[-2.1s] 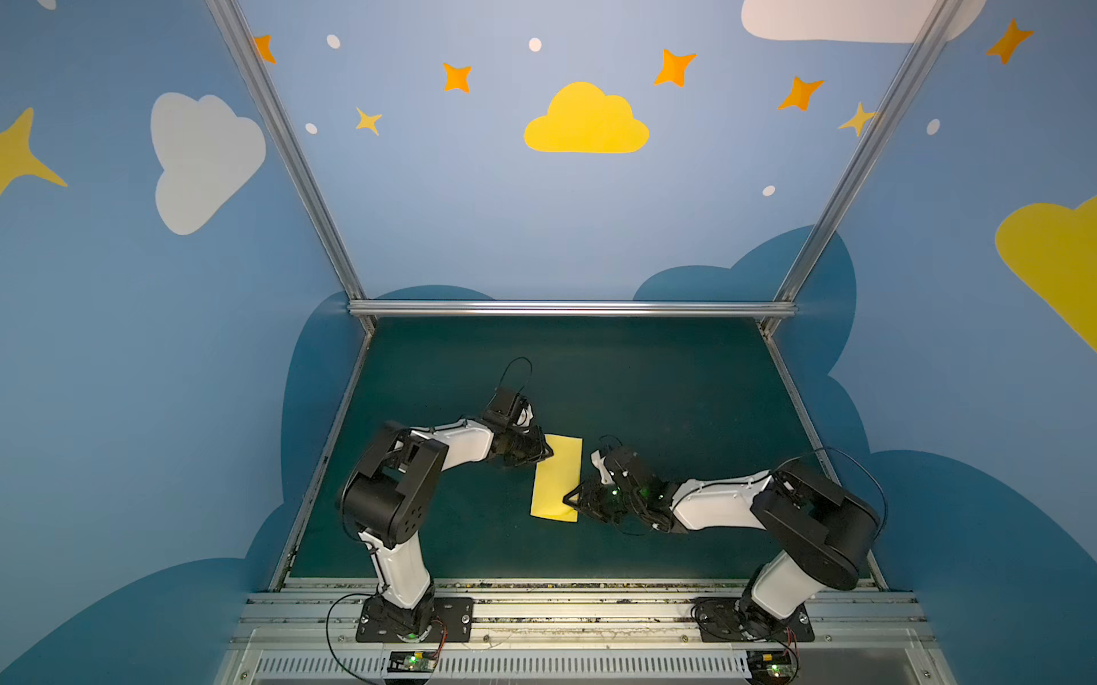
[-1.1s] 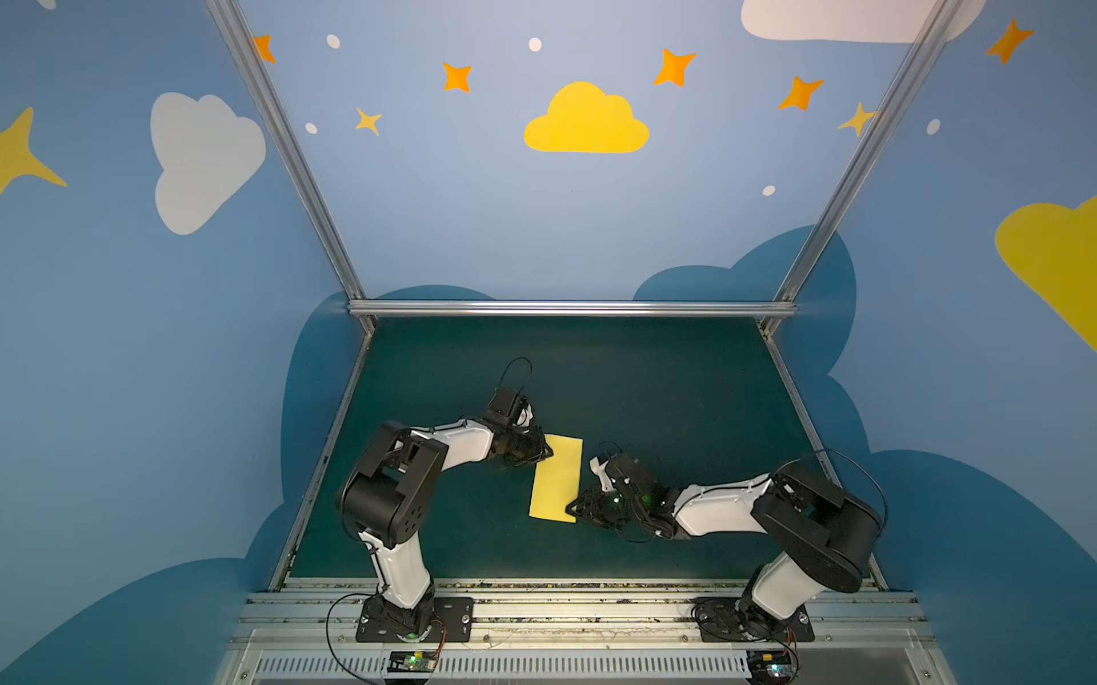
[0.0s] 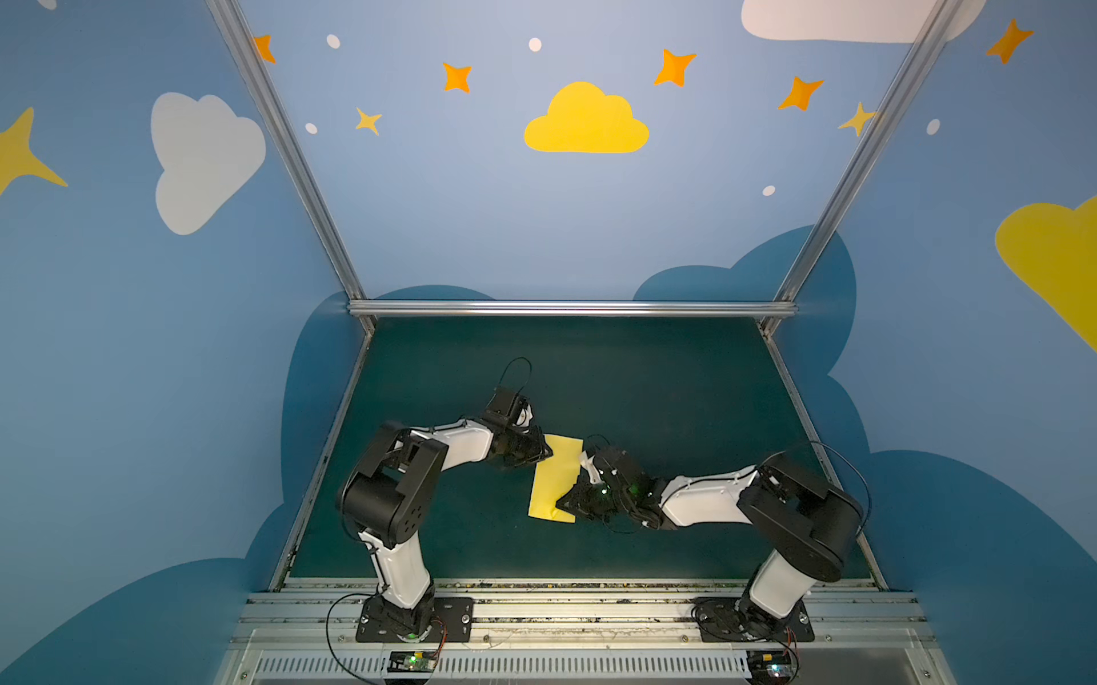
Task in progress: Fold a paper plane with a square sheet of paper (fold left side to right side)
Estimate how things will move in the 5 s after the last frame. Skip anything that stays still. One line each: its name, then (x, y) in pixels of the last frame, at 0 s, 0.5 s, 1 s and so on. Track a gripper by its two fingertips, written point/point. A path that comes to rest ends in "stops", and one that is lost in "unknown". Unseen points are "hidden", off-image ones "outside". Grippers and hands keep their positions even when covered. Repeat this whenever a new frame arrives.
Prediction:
robot's left gripper: (546, 455)/(553, 453) (546, 455)/(552, 453) (546, 455)/(552, 453) (547, 455)/(552, 453) (547, 455)/(552, 453) (546, 454)/(552, 453) (533, 442)/(536, 440) (531, 498)/(531, 498) (547, 498)/(547, 498) stops
robot's right gripper: (557, 503)/(557, 503) (551, 486)/(551, 486) (547, 485)/(547, 485) stops

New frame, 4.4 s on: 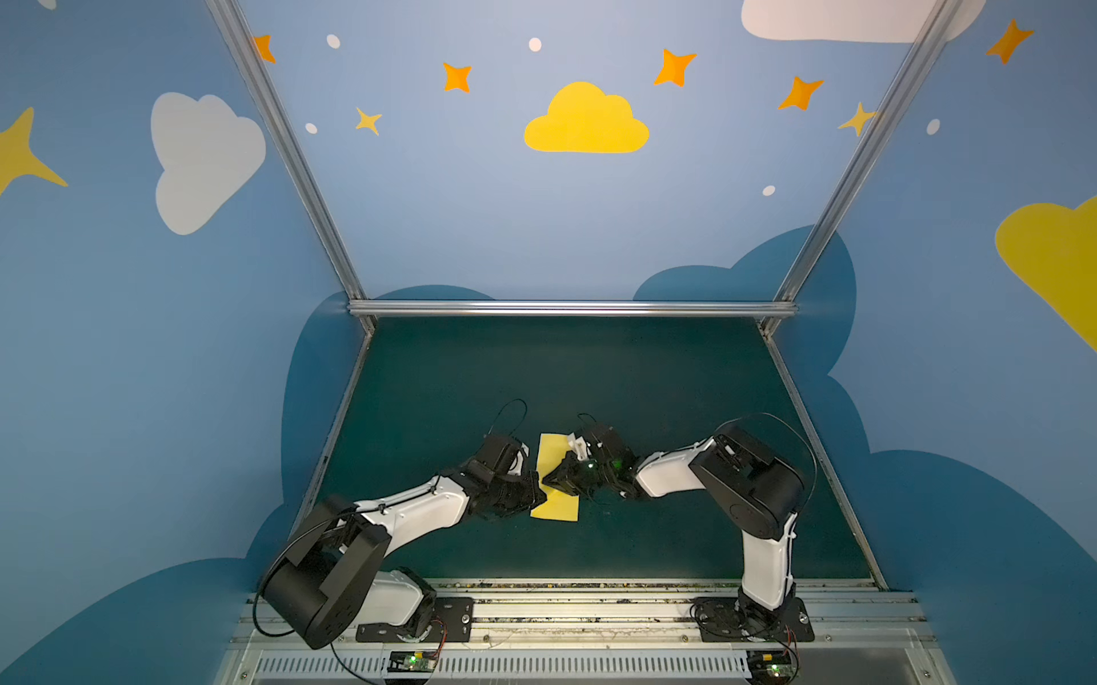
robot's right gripper: (544, 479)/(545, 480) (544, 480)/(545, 480) (543, 478)/(544, 479) (556, 476)/(556, 476) (546, 501)/(546, 501) (544, 501)/(544, 501) (557, 497)/(557, 497) (545, 489)/(545, 489) (551, 493)/(551, 493) (567, 484)/(567, 484) (595, 462)/(595, 462)

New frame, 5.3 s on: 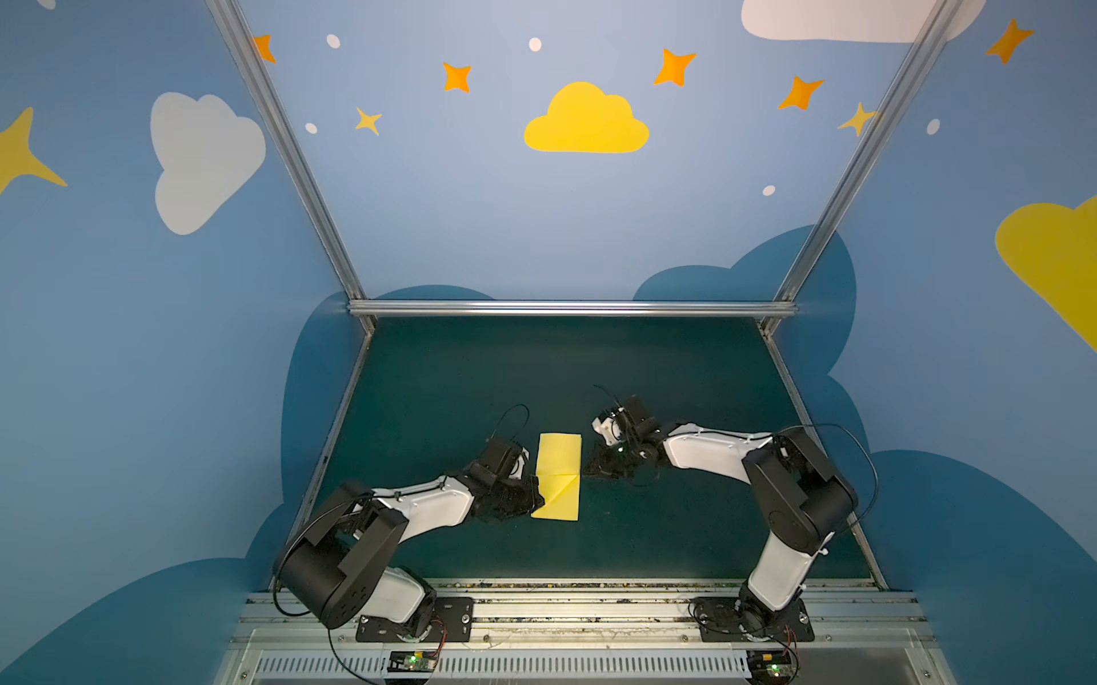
robot's left gripper: (544, 502)/(544, 502) (544, 503)/(544, 503) (532, 516)/(532, 516) (535, 500)/(535, 500) (557, 489)/(557, 489) (553, 499)/(553, 499) (548, 503)/(548, 503) (538, 509)/(538, 509) (523, 524)/(523, 524) (534, 503)/(534, 503) (543, 503)/(543, 503)
robot's right gripper: (581, 473)/(581, 473) (558, 482)/(558, 482) stops

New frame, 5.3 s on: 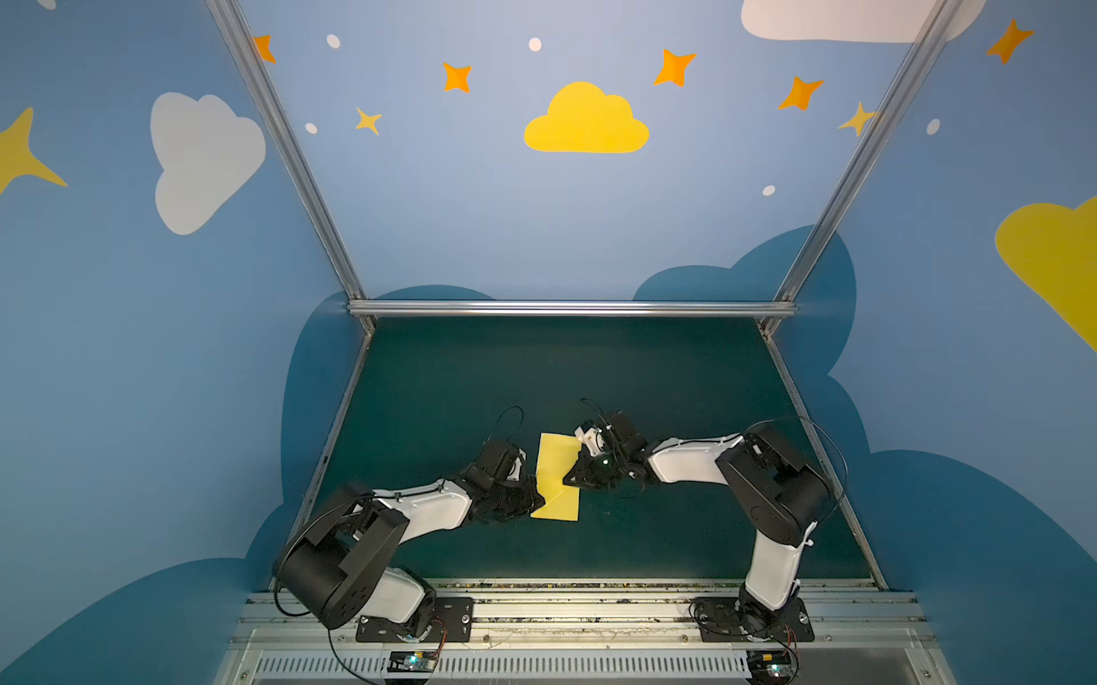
yellow paper sheet: (557, 478) (557, 478) (557, 478) (557, 478) (559, 479) (559, 479) (559, 478) (557, 476) (557, 476) (586, 461) (651, 444)
robot's left gripper: (545, 503)/(545, 503) (546, 499)/(546, 499) (546, 475)/(548, 475) (546, 478)/(547, 478) (546, 480)/(546, 480) (546, 480)/(546, 480) (545, 481)/(546, 481) (546, 481)/(546, 481) (546, 481)/(546, 481) (541, 449)/(551, 446) (494, 456)/(527, 446)
robot's right gripper: (567, 480)/(567, 480) (600, 468)/(604, 470) (586, 488)/(599, 493) (570, 501)/(584, 508) (560, 516)/(574, 526) (561, 519)/(575, 531) (557, 502)/(566, 514) (571, 477)/(576, 483) (573, 478)/(573, 479) (595, 460)/(595, 460) (664, 427)/(664, 427)

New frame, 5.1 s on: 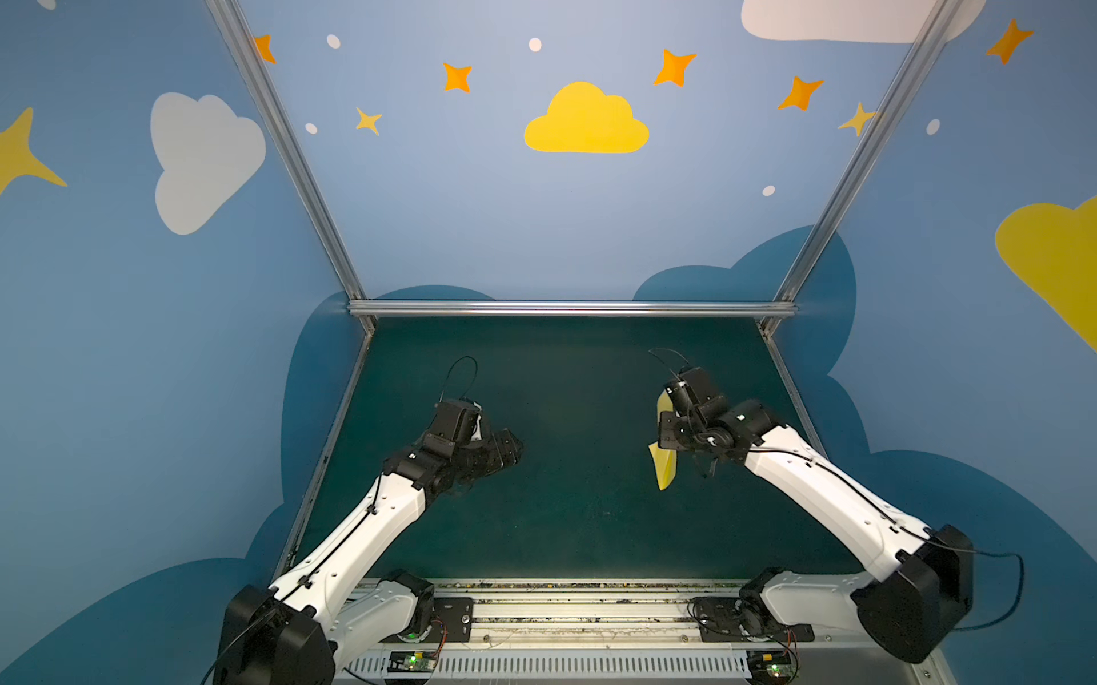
yellow paper sheet: (665, 440) (615, 469) (598, 468) (598, 468) (595, 470) (591, 473) stops
robot's left gripper: (491, 459)/(524, 448) (483, 456)/(519, 444) (481, 457)/(519, 444) (481, 457)/(518, 444) (478, 450)/(515, 436) (495, 457)/(530, 443) (514, 466)/(548, 451) (520, 465)/(553, 450) (526, 463)/(556, 443) (536, 465)/(567, 453) (551, 480)/(579, 470)
robot's right gripper: (672, 430)/(672, 430) (581, 461)/(604, 458) (609, 435)/(630, 443) (620, 431)/(638, 441) (600, 421)/(614, 429) (594, 432)/(612, 440) (607, 473)/(624, 481) (594, 483)/(611, 489) (595, 469)/(595, 469) (597, 477)/(597, 477) (599, 479)/(599, 480)

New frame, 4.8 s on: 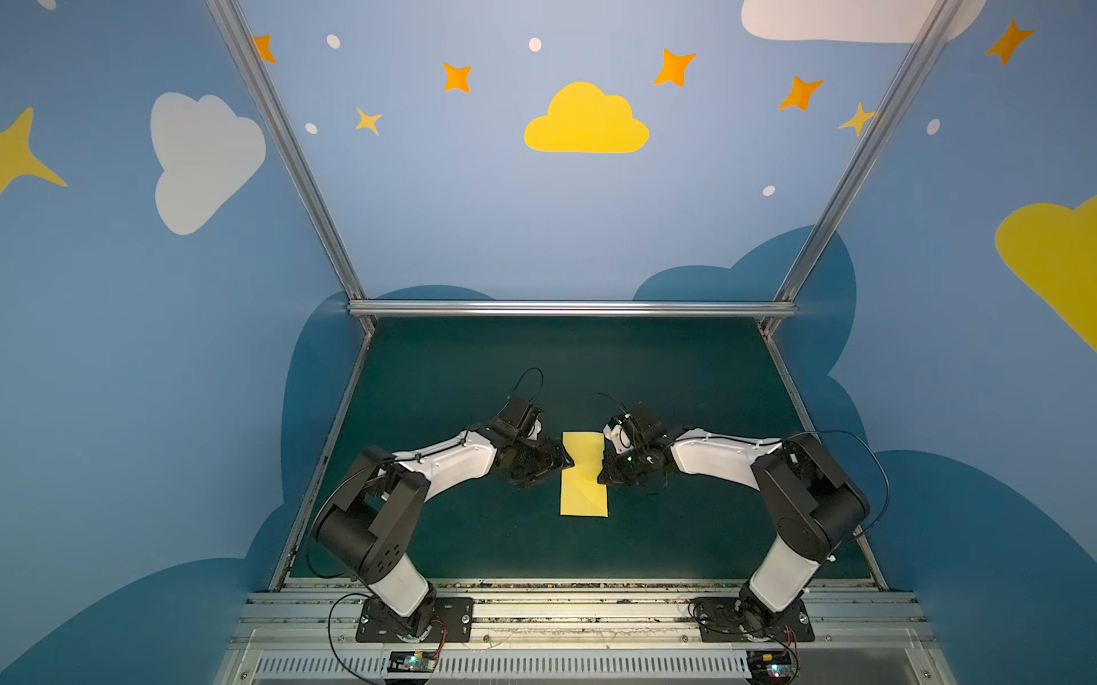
robot's left gripper: (546, 476)/(574, 465) (558, 476)/(585, 468) (569, 469)/(595, 462) (569, 463)/(594, 456) (569, 467)/(588, 461) (568, 470)/(574, 468) stops
robot's right gripper: (599, 479)/(599, 479) (599, 480)/(599, 480) (599, 480)/(599, 480) (600, 480)/(600, 480) (599, 480)/(599, 480) (600, 479)/(600, 479) (591, 478)/(600, 477) (567, 517)/(592, 503) (558, 507)/(584, 491) (560, 506)/(578, 495) (566, 503)/(576, 496)

